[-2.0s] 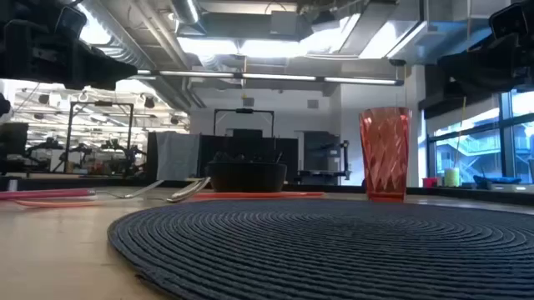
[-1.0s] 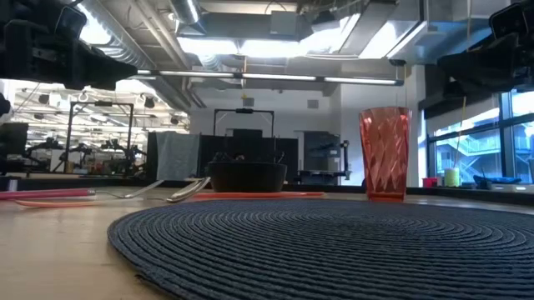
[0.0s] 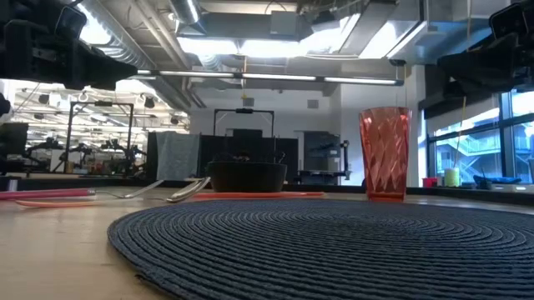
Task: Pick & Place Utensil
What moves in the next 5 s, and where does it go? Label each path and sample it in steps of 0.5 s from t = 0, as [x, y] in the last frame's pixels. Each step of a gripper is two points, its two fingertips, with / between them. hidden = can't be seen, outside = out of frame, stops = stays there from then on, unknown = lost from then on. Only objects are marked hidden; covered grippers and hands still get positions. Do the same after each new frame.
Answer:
robot's left gripper: [137, 72]/[136, 72] [137, 72]/[136, 72] [137, 72]/[136, 72] [137, 72]/[136, 72] [137, 72]/[136, 72] [137, 72]/[136, 72] [137, 72]/[136, 72] [137, 72]/[136, 72] [137, 68]/[137, 68] [143, 39]/[143, 39] outside

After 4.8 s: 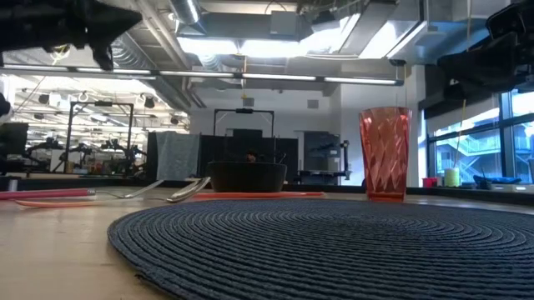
black bowl: [247, 177] [247, 177] [247, 177] [247, 177] [247, 177] [247, 177] [246, 177] [242, 176] [240, 168] [243, 126] [246, 85]
robot's left gripper: [144, 17]/[144, 16] outside [236, 65]/[236, 65] [241, 135]/[241, 134] [245, 143]/[243, 140] [239, 170]/[237, 169] [241, 176]/[240, 178] [237, 185]/[235, 186] [235, 172]/[235, 173] [224, 94]/[224, 94] [219, 56]/[219, 56]

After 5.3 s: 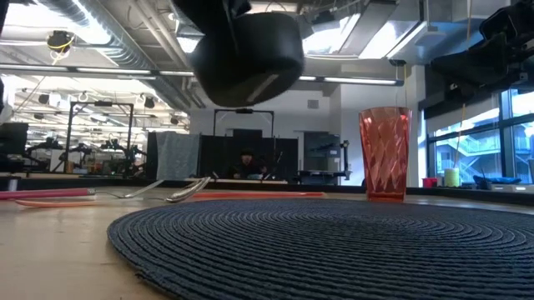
black bowl: [248, 60] [291, 100] [348, 107] [364, 128] [365, 156] [365, 179] stops
robot's left gripper: [236, 61]/[236, 61] [272, 108]/[272, 108] [317, 118]/[317, 118] [330, 138]/[330, 138] [329, 174]/[328, 174] [324, 177]/[316, 178] [359, 87]/[349, 83] outside outside outside [135, 13]/[135, 13]

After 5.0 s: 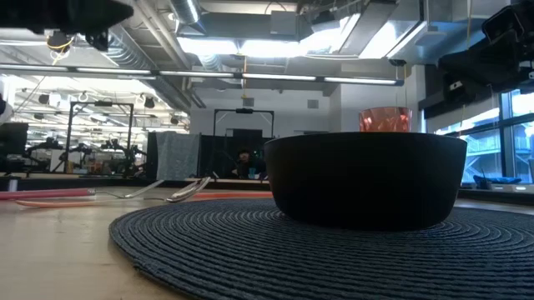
red translucent cup: [385, 153] [385, 153] [385, 153] [385, 153] [385, 153] [385, 153] [385, 153] [385, 153] [389, 146] [404, 118] [433, 95]
robot's left gripper: [135, 13]/[135, 13] [139, 45]/[139, 44] [146, 53]/[146, 53] [146, 54]/[146, 54] [146, 58]/[146, 58] [141, 68]/[141, 68] [141, 67]/[141, 67] [140, 72]/[140, 71] stops
robot's right gripper: [448, 63]/[445, 65] [446, 64]/[444, 65] [438, 57]/[438, 57] [401, 36]/[401, 36] [367, 53]/[367, 54] [385, 74]/[380, 81] [391, 106]/[384, 113] [390, 115]/[384, 121] [388, 136]/[384, 139] [403, 128]/[403, 128] [440, 61]/[439, 61]

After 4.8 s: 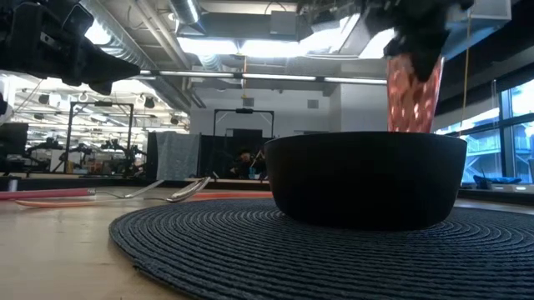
red translucent cup: [412, 102] [465, 86] [480, 101] [474, 125] [474, 128] [479, 129] stops
robot's left gripper: [140, 72]/[140, 72] [140, 72]/[140, 72] [140, 72]/[140, 72] [140, 72]/[140, 72] [140, 73]/[140, 73] [140, 73]/[140, 73] [140, 73]/[140, 73] [138, 80]/[138, 80] [139, 81]/[139, 81] [145, 80]/[145, 80] [146, 83]/[146, 83]
robot's right gripper: [423, 86]/[422, 86] [490, 41]/[489, 42] outside [512, 97]/[509, 98] [520, 96]/[503, 99] outside/[504, 99] outside/[498, 44] outside outside outside [424, 43]/[424, 43]

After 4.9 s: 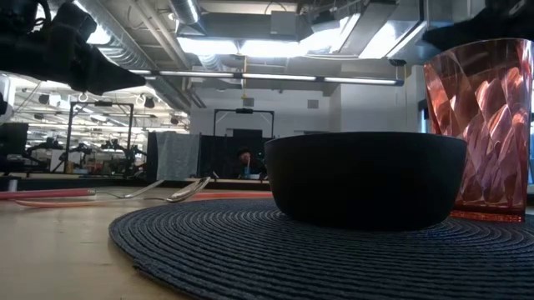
robot's left gripper: [146, 83]/[146, 83] [148, 91]/[148, 91] [148, 95]/[148, 95] [148, 95]/[148, 95] [148, 95]/[148, 95] [148, 95]/[148, 95] [148, 93]/[148, 93] [150, 56]/[150, 56] [192, 78]/[192, 77] [286, 129]/[288, 128] [283, 170]/[286, 171]
robot's right gripper: [427, 40]/[427, 40] [414, 71]/[414, 71] [413, 70]/[413, 70] [414, 69]/[413, 69] [414, 69]/[413, 69] [413, 71]/[413, 72] [413, 73]/[413, 73] [413, 75]/[413, 75] [413, 75]/[413, 75] [413, 80]/[413, 80] [413, 88]/[413, 88]

